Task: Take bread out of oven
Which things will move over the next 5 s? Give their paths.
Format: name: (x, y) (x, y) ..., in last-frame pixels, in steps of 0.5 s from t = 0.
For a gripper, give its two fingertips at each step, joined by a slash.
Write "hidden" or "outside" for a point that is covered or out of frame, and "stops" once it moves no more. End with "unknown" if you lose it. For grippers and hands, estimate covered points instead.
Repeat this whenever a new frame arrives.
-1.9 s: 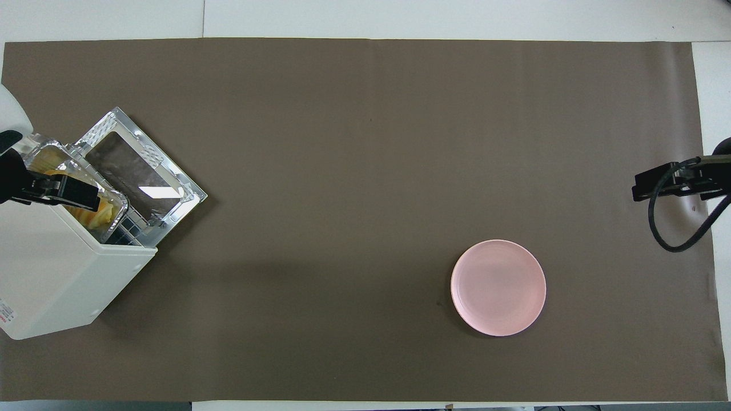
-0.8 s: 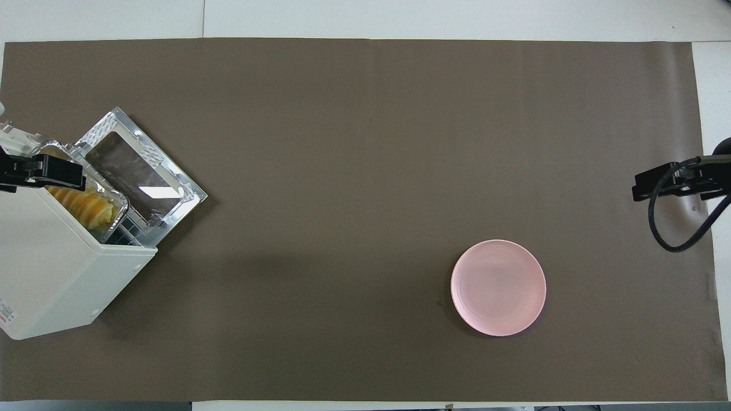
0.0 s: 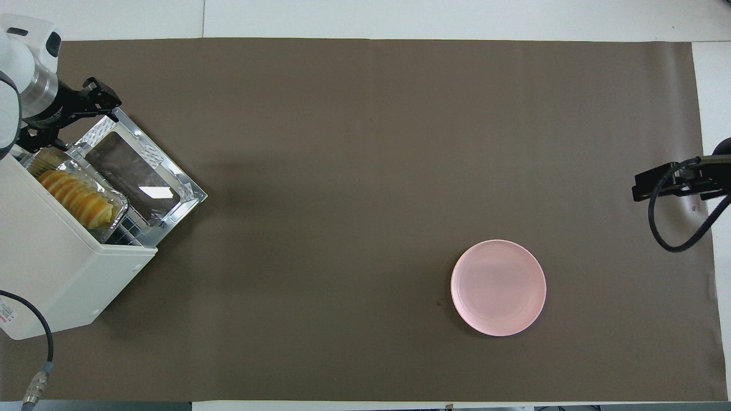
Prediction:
foil tray: (75, 193) (75, 193) (75, 193) (84, 192) (104, 174) (165, 167) (250, 177) (335, 186) (339, 188) (344, 191) (348, 193)
yellow ridged bread: (78, 198) (78, 198) (78, 199) (86, 194) (106, 168) (168, 160) (253, 172) (338, 184) (342, 186) (346, 189) (351, 192)
robot's left gripper: (103, 117)/(58, 145) (101, 129)/(67, 163) (110, 143)/(80, 176) (109, 164)/(95, 178) (113, 142)/(113, 143) (237, 116)/(236, 116) (346, 175)/(345, 175) (367, 187)/(366, 186) (390, 185)/(368, 181) (312, 138)/(260, 143) (187, 134)/(128, 142)
robot's right gripper: (702, 192)/(638, 193) (702, 192)/(638, 193) (702, 192)/(638, 193) (702, 192)/(638, 193) (702, 192)/(638, 193) (702, 192)/(638, 193) (702, 192)/(638, 193) (702, 192)/(638, 193) (702, 192)/(638, 193) (702, 191)/(638, 193) (658, 182)/(596, 189)

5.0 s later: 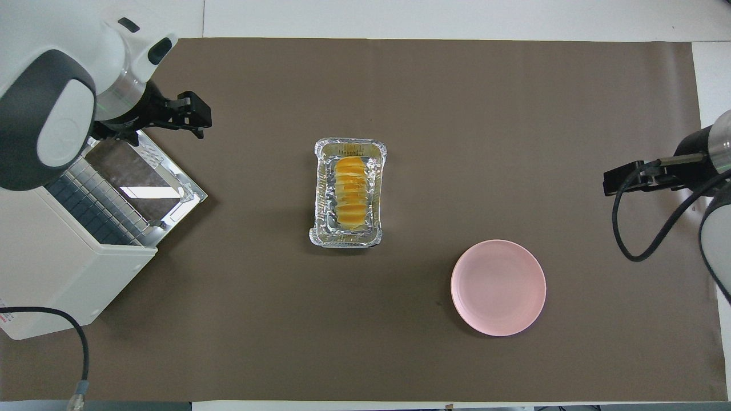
foil tray: (348, 193) (348, 193) (348, 193) (348, 193) (348, 193) (346, 195) (365, 179) (458, 142) (501, 143) (496, 158) (490, 166)
yellow ridged bread: (351, 192) (351, 192) (351, 192) (351, 192) (351, 192) (350, 194) (370, 179) (459, 142) (497, 143) (490, 158) (484, 166)
robot's left gripper: (186, 135)/(126, 142) (120, 163)/(60, 172) (112, 174)/(55, 179) (96, 201)/(35, 202) (99, 206)/(39, 206) (97, 198)/(36, 199) stops
robot's right gripper: (657, 182)/(595, 189) (530, 180)/(478, 186) (426, 188)/(380, 184) (409, 188)/(368, 178) (404, 192)/(366, 181) (387, 198)/(369, 193) (391, 182)/(391, 182) (491, 130)/(490, 130) (520, 154)/(519, 154) (512, 162)/(511, 162) (525, 155)/(503, 152)

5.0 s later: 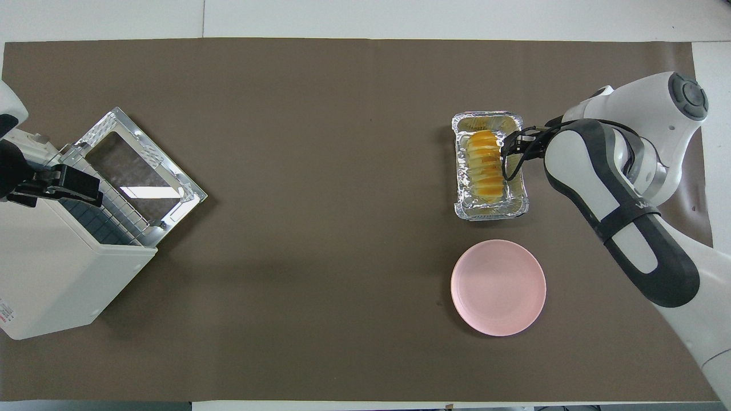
yellow ridged bread: (484, 166) (484, 166) (484, 166) (484, 166) (485, 166) (498, 163) (514, 216) (504, 254) (492, 277) (491, 288) (491, 290)
robot's right gripper: (526, 155)/(504, 152) (535, 142)/(493, 142) (515, 150)/(475, 148) (501, 159)/(465, 157) (490, 164)/(476, 162) (499, 160)/(495, 160) (528, 202)/(523, 202) (493, 269)/(489, 269) (494, 282)/(490, 282) (493, 286)/(490, 285) (494, 288)/(490, 288)

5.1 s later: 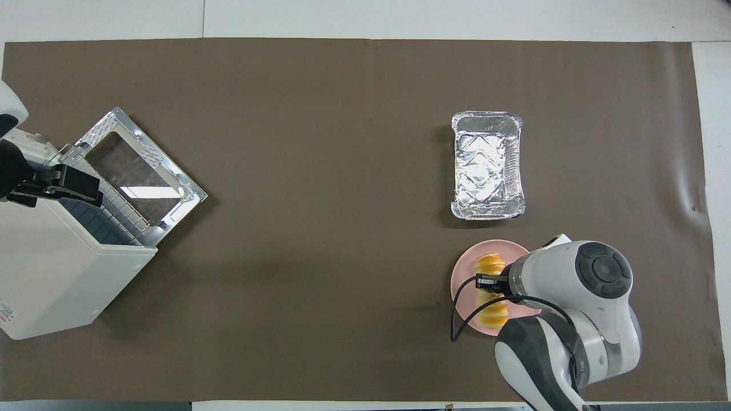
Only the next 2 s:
robot's right gripper: (494, 289)/(490, 288) (509, 284)/(479, 280) (573, 244)/(521, 239) (655, 207)/(594, 209) (668, 192)/(606, 194)

